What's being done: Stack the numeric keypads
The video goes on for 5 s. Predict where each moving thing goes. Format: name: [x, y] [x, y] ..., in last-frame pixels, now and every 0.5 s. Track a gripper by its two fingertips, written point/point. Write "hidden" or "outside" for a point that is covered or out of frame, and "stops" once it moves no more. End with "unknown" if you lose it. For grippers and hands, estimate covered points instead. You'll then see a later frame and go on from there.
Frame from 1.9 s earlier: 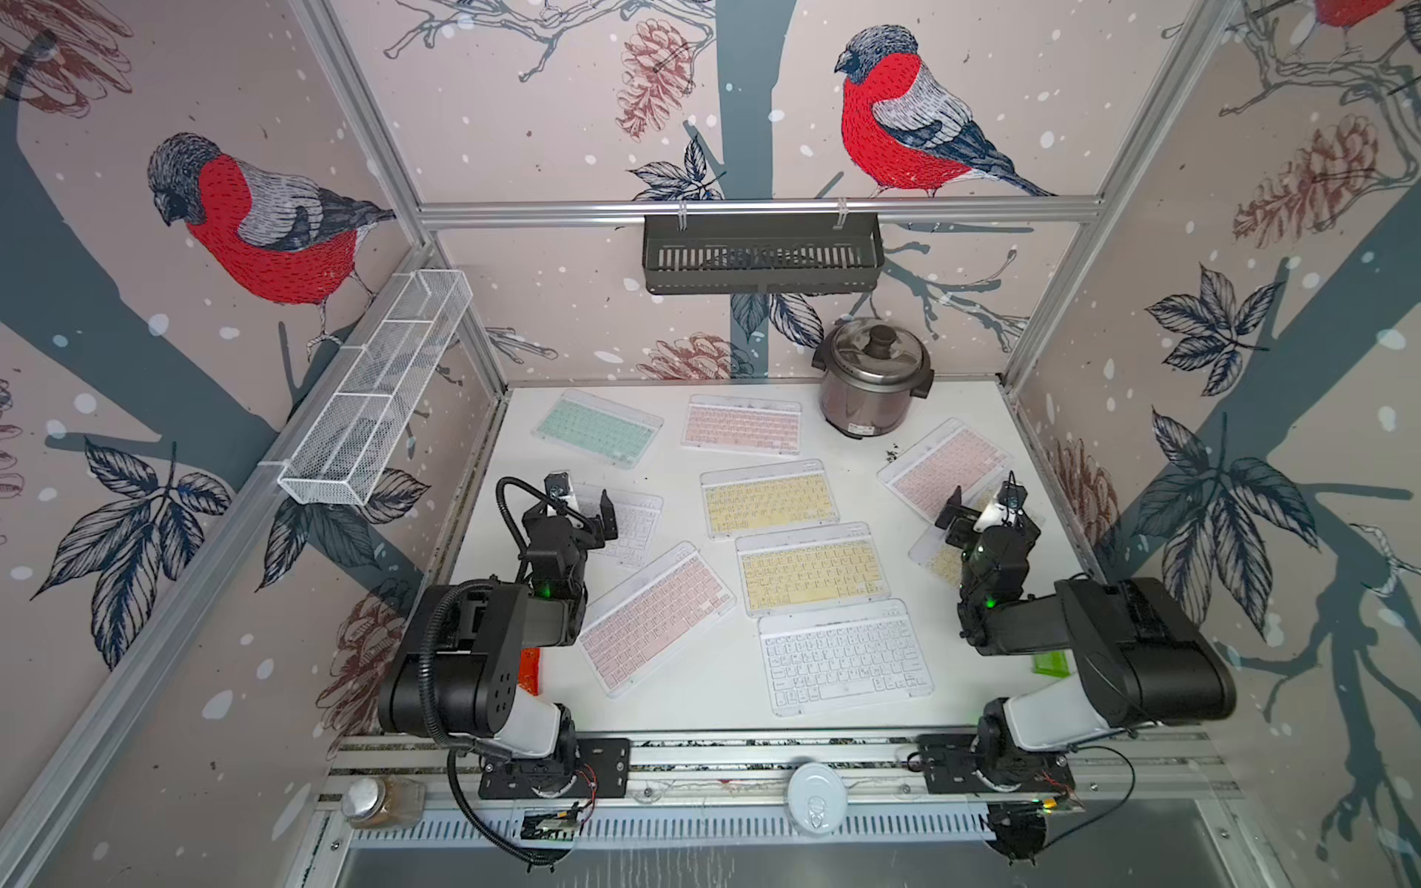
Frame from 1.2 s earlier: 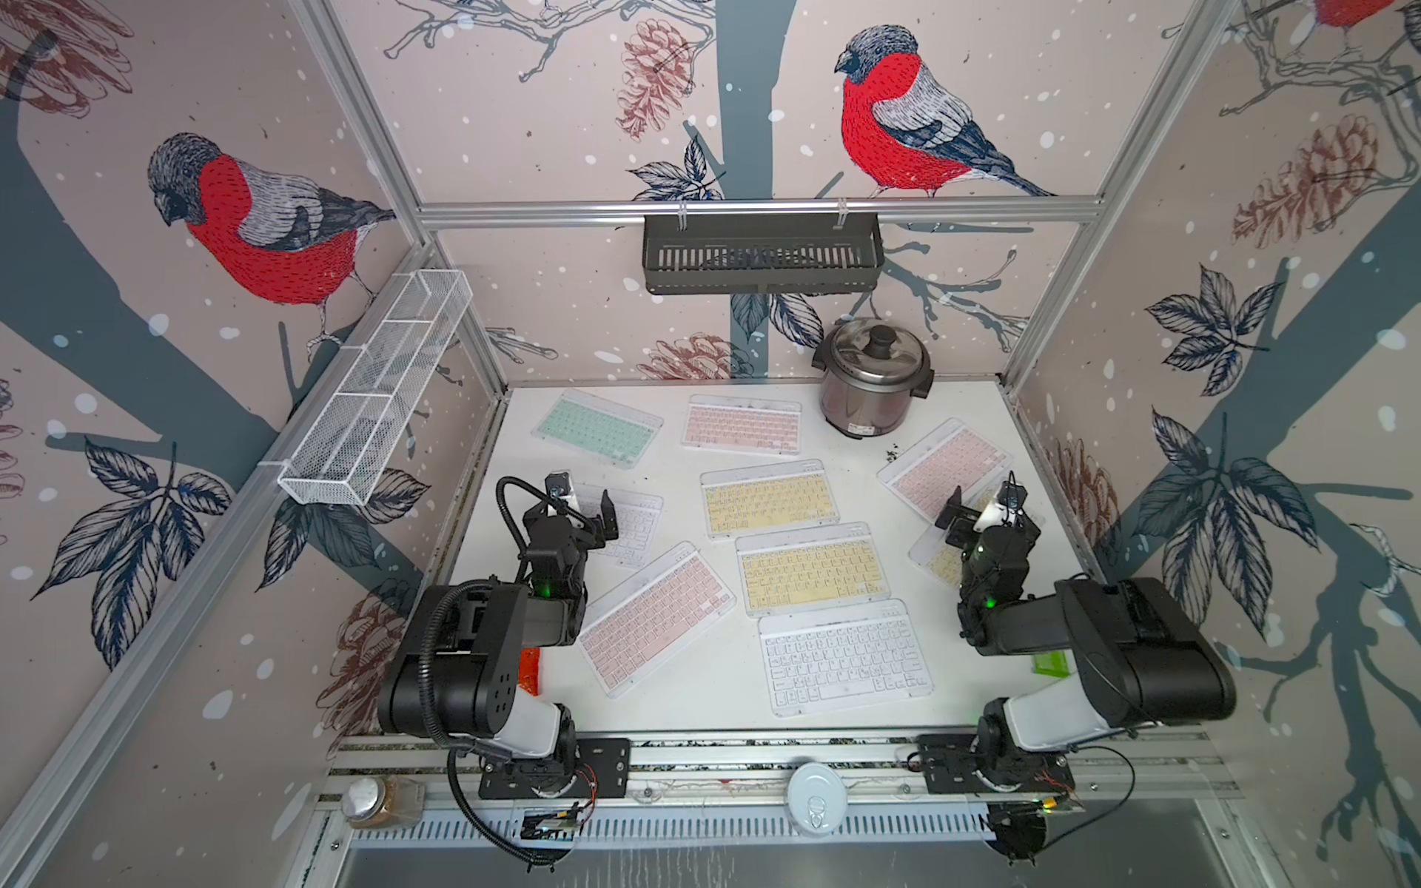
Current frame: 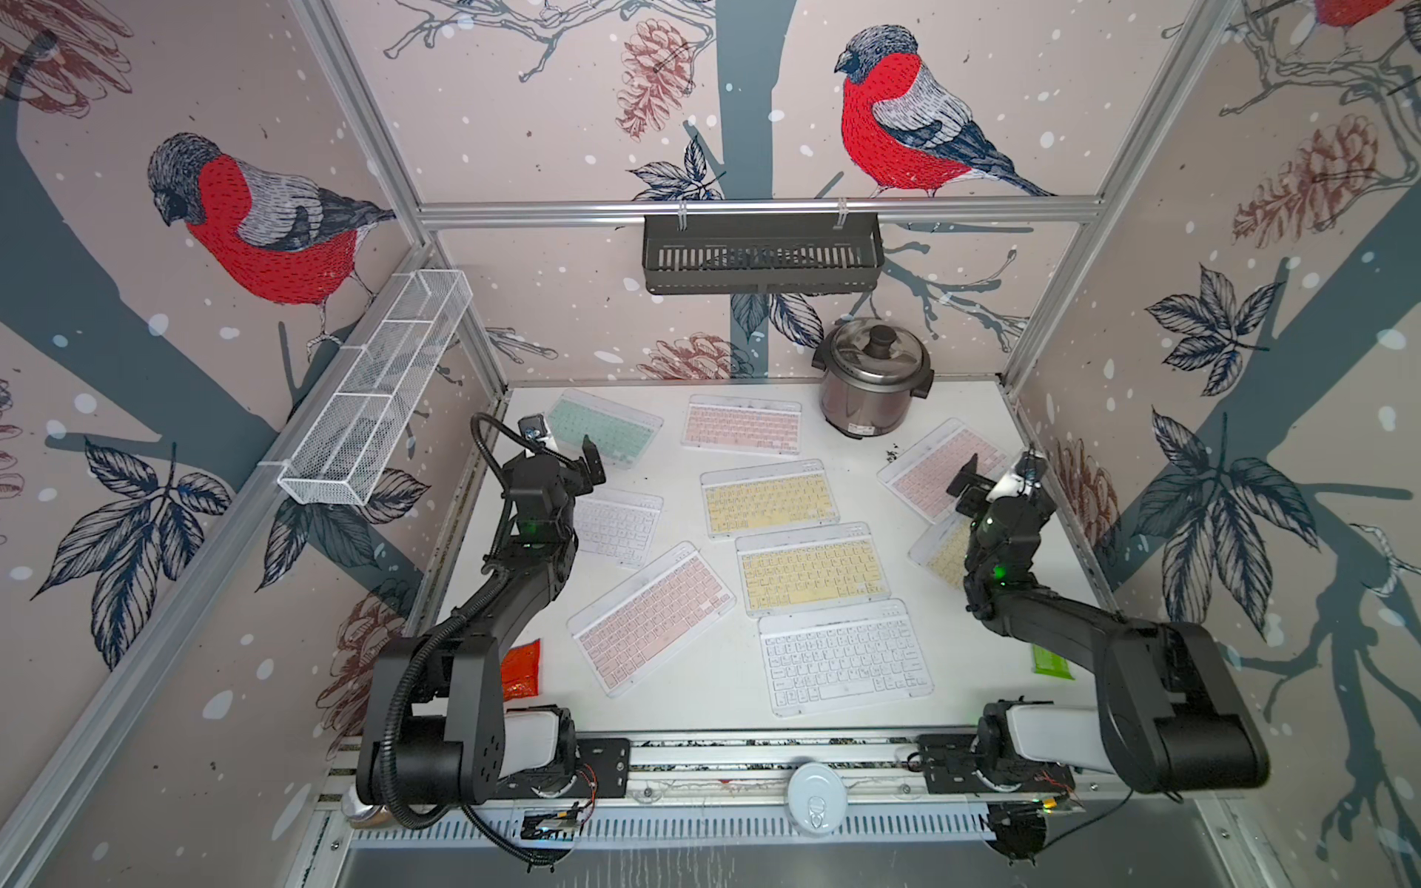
robot's left gripper: [528, 451]/[584, 438] [572, 486]/[617, 459] [679, 536]/[716, 510] [723, 550]/[759, 525] [735, 549]/[773, 526] stops
robot's right gripper: [975, 459]/[1033, 483] [965, 450]/[1015, 481] [873, 493]/[919, 510] [851, 514]/[892, 530] [844, 515]/[884, 530] stops

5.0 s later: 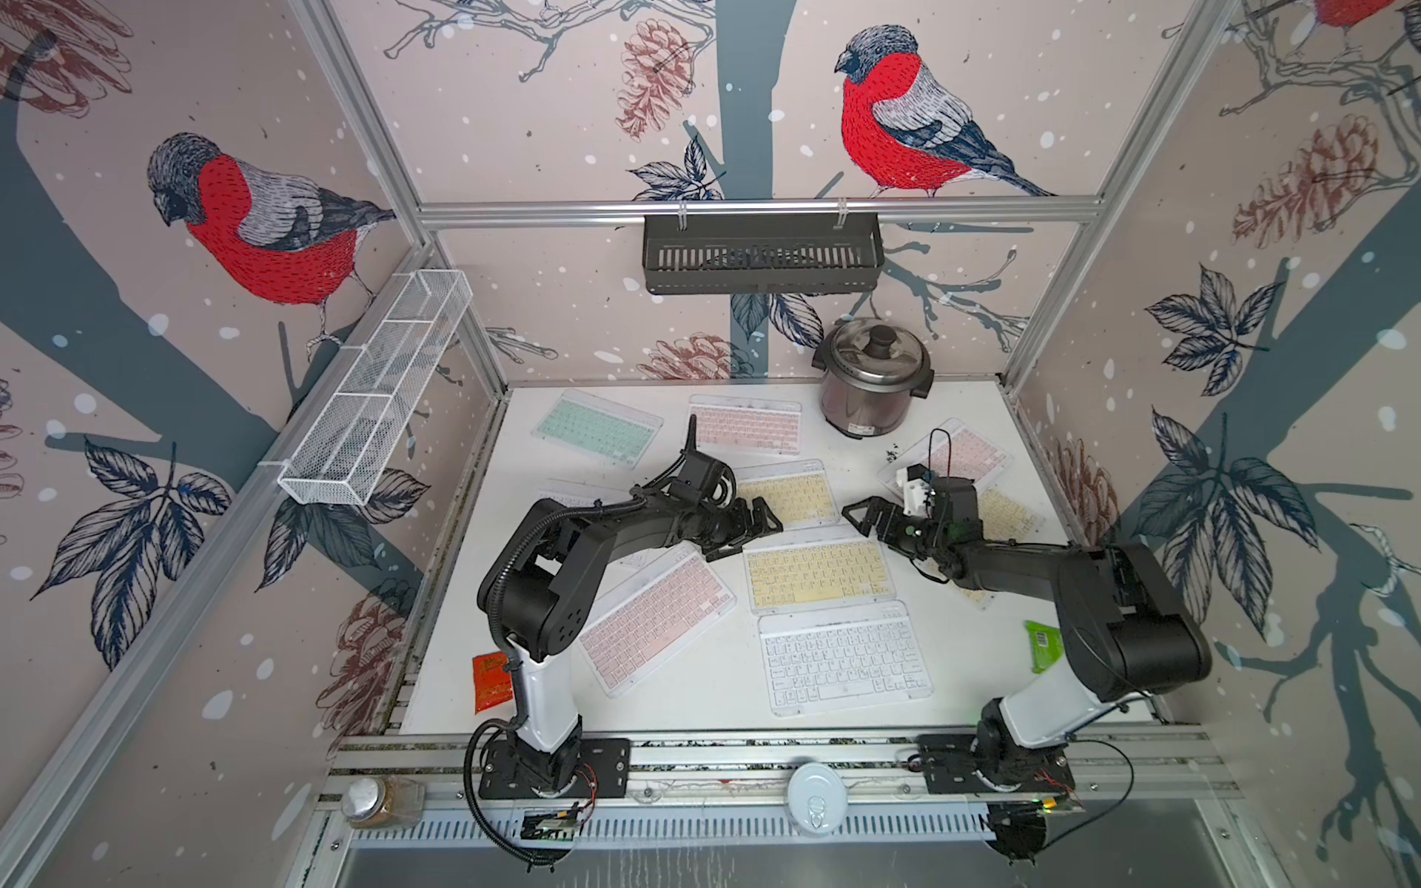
robot's right gripper: [843, 511]/[874, 528] [844, 496]/[874, 511] [841, 489]/[870, 503] [839, 481]/[867, 493] [833, 469]/[860, 480] [834, 459]/[857, 475] [839, 450]/[855, 471] [848, 446]/[859, 475] [843, 459]/[853, 492] [878, 526]/[911, 559] [870, 552]/[903, 581]

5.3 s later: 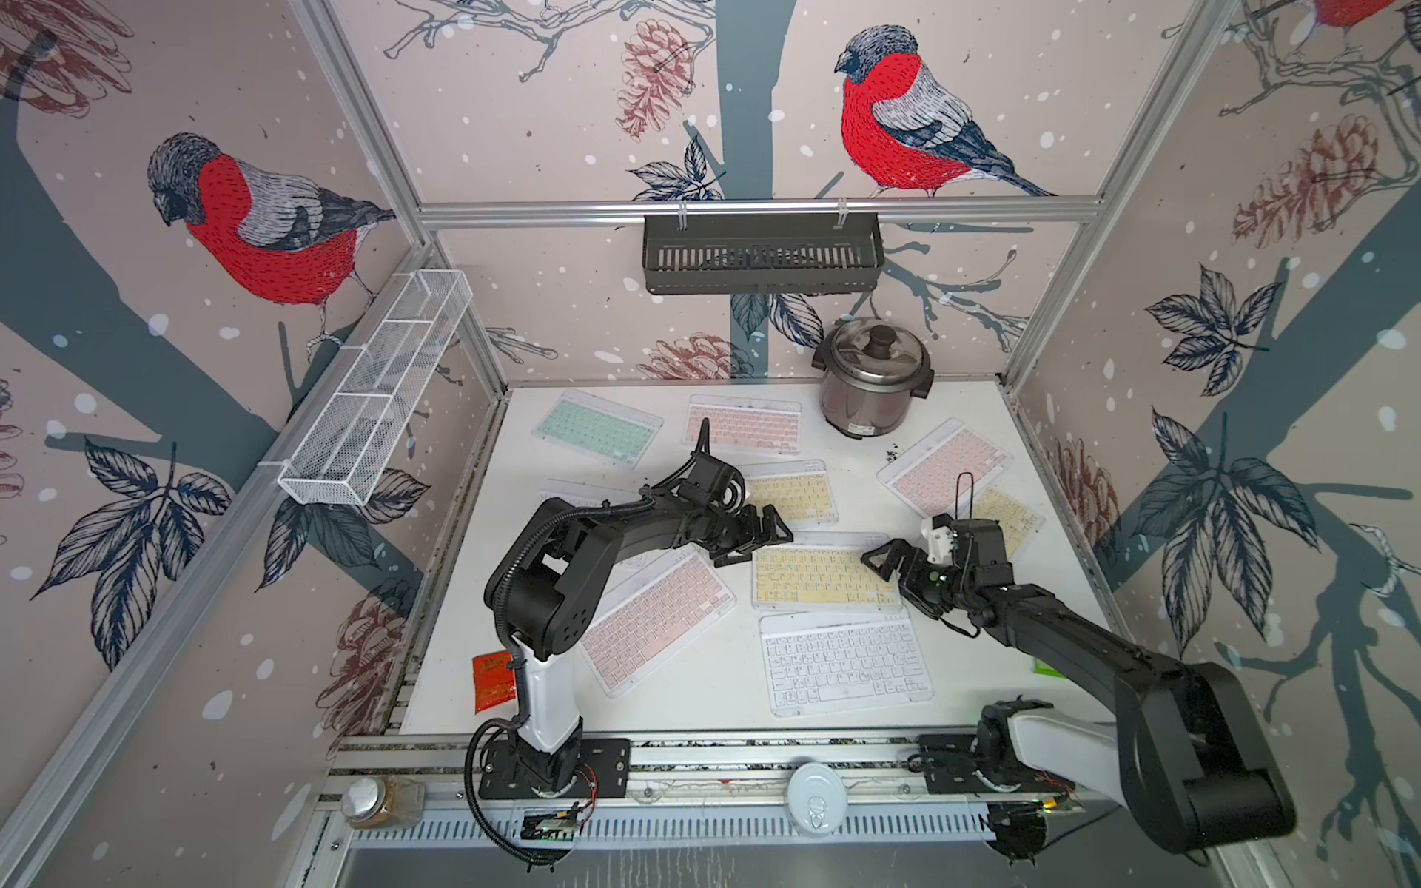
yellow keyboard: [826, 571] [826, 555] [827, 530] [811, 478] [781, 469] [770, 479] stops
robot's left gripper: [752, 556]/[791, 539] [756, 551]/[794, 534] [754, 533]/[792, 514] [721, 487]/[758, 466] [694, 478]/[728, 453] [694, 480]/[727, 455] stops
robot's right gripper: [863, 557]/[896, 585] [865, 535]/[886, 556] [883, 508]/[884, 509] [868, 443]/[869, 444] [830, 447]/[831, 449] [825, 461]/[825, 463] [825, 474]/[826, 476] [828, 470]/[828, 472] [825, 476]/[825, 478] [825, 468]/[827, 486] [822, 459]/[836, 486]

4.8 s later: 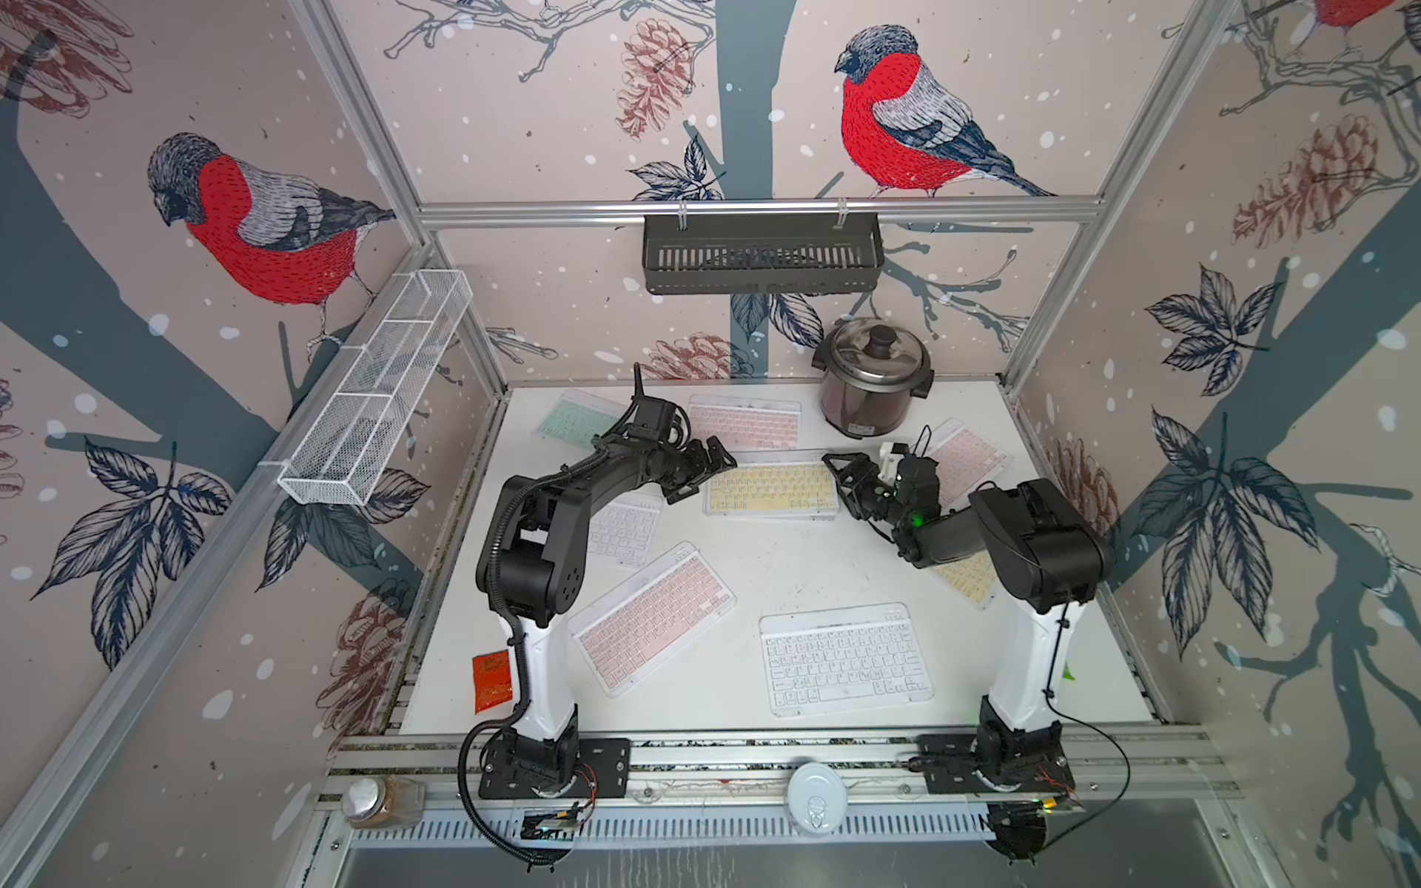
white keyboard: [844, 657] [844, 657] [844, 657] [844, 657] [844, 657] [844, 657] [855, 649] [810, 615] [810, 617] [814, 608] [820, 593]
robot's left gripper: [700, 487]/[735, 463] [693, 498]/[730, 475] [694, 506]/[730, 482] [703, 502]/[743, 481] [732, 602]/[776, 584] [754, 632]/[796, 612] [776, 616]/[817, 593] [752, 544]/[789, 519] [728, 559]/[769, 539] [738, 572]/[779, 554] [744, 557]/[784, 539]
robot's right gripper: [825, 457]/[835, 482] [814, 463]/[841, 491] [799, 477]/[833, 501] [842, 480]/[884, 504] [881, 584]/[930, 610] [864, 590]/[909, 613] [874, 584]/[921, 610] [847, 555]/[887, 586] [859, 571]/[898, 598] [846, 573]/[883, 601] [843, 543]/[879, 575]

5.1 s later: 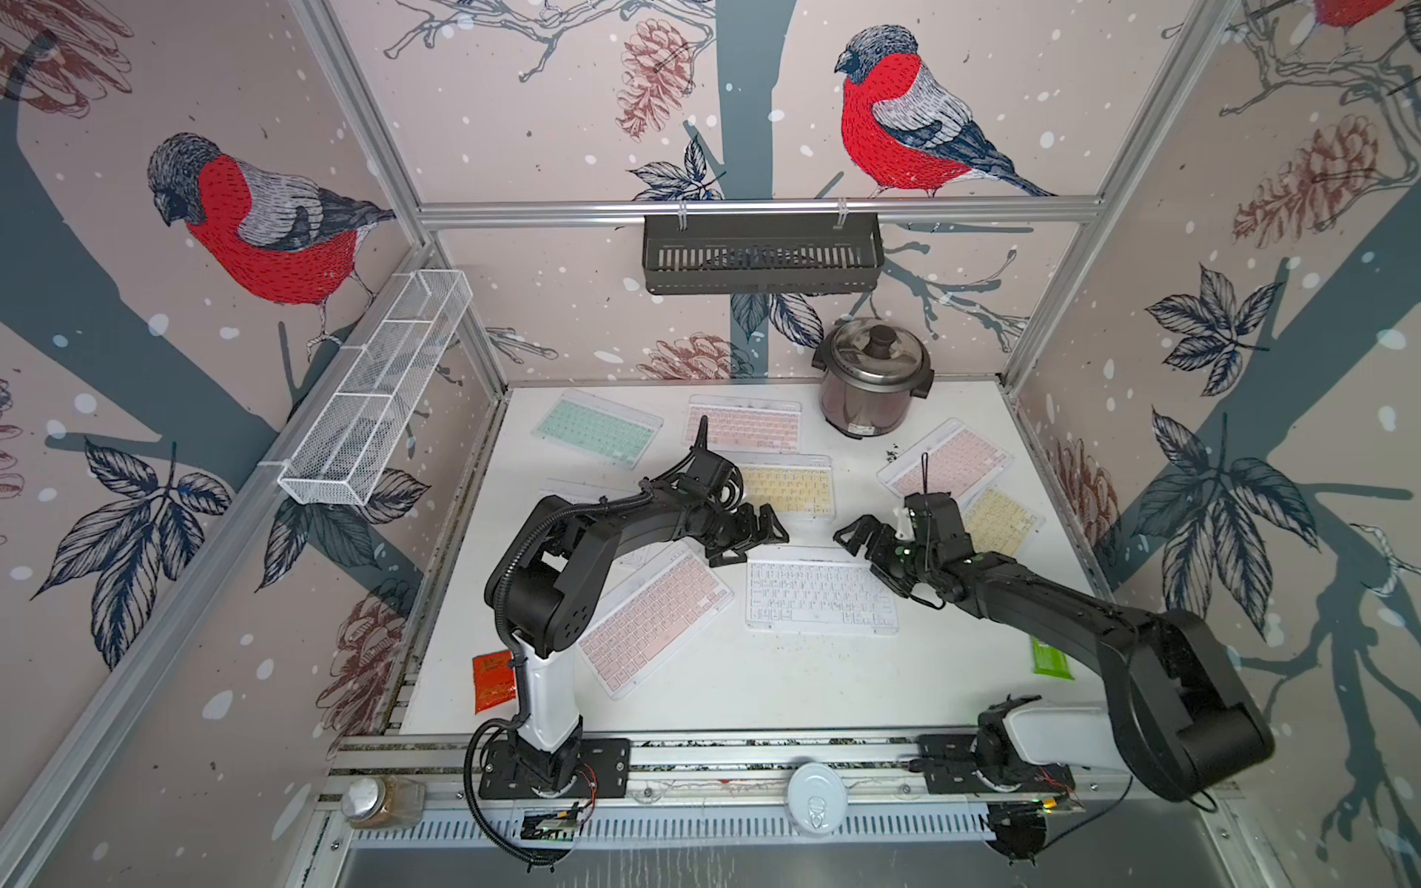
white keyboard: [821, 591] [821, 591] [821, 591] [821, 591] [821, 591] [821, 591] [820, 587] [821, 574] [817, 566] [815, 559] [813, 554]
robot's right gripper: [838, 536]/[872, 566] [861, 535]/[899, 560] [855, 539]/[890, 561] [858, 536]/[890, 558] [857, 536]/[886, 559] [858, 530]/[886, 552] [860, 533]/[886, 556] [859, 504]/[884, 523] [848, 489]/[874, 507] [845, 474]/[868, 494] [845, 462]/[864, 486]

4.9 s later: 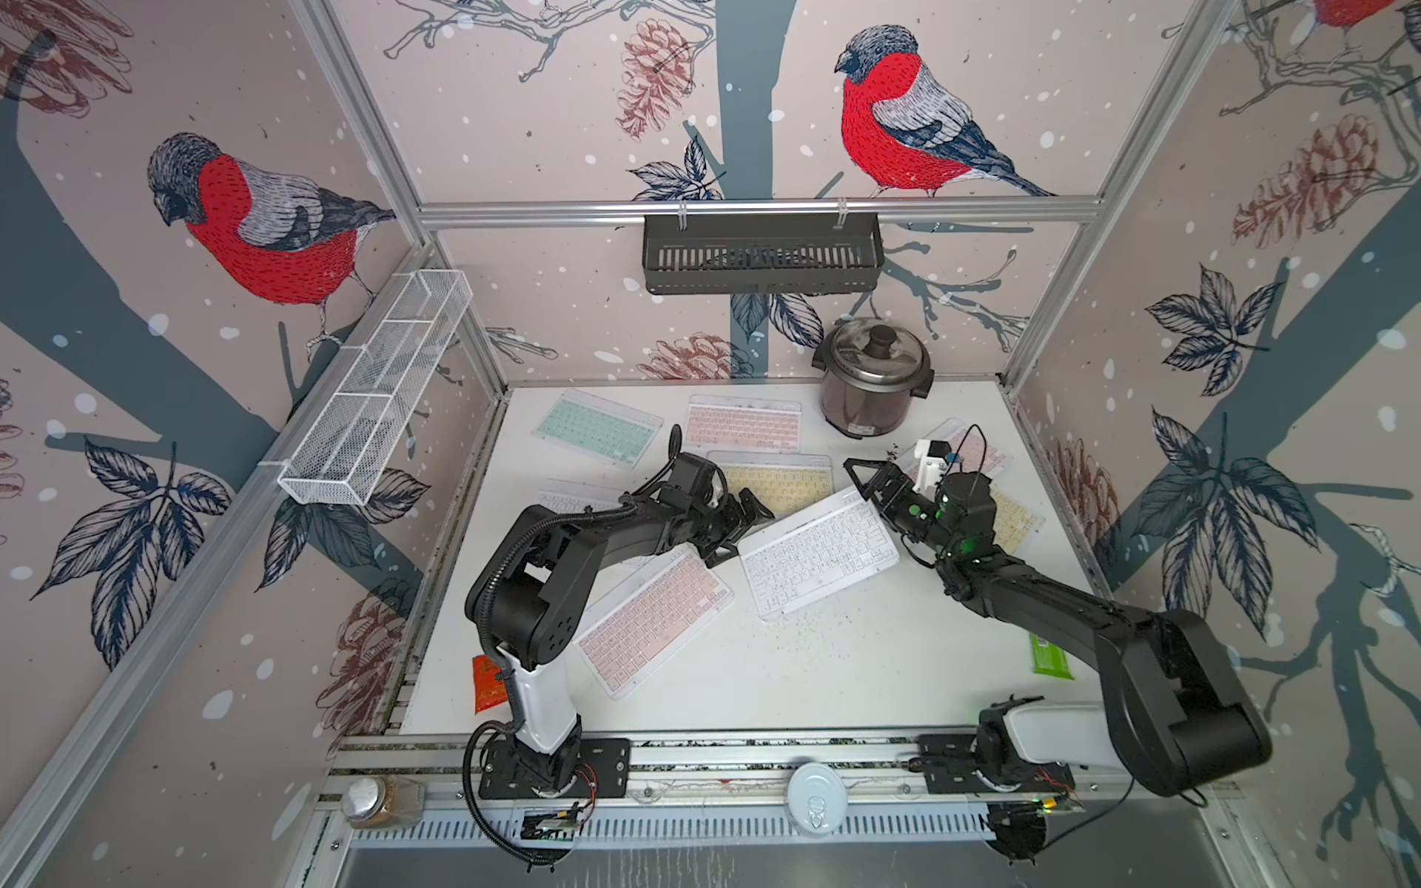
white keyboard: [815, 555] [806, 548] [802, 548] [797, 553] [795, 558] [802, 566] [800, 562] [804, 506] [775, 477] stops
robot's left gripper: [742, 548]/[775, 516] [739, 547]/[772, 515] [737, 547]/[771, 515] [737, 547]/[770, 515] [760, 530]/[788, 499] [759, 535]/[787, 504] [759, 524]/[787, 494] [710, 457]/[740, 428] [695, 452]/[727, 426] [695, 463]/[728, 439] [695, 475]/[728, 450]
robot's right gripper: [846, 463]/[865, 487] [842, 457]/[857, 481] [841, 451]/[851, 476] [843, 445]/[844, 470] [825, 473]/[834, 507] [825, 492]/[846, 517] [847, 525]/[850, 526] [848, 463]/[850, 464] [818, 436]/[819, 437] stops

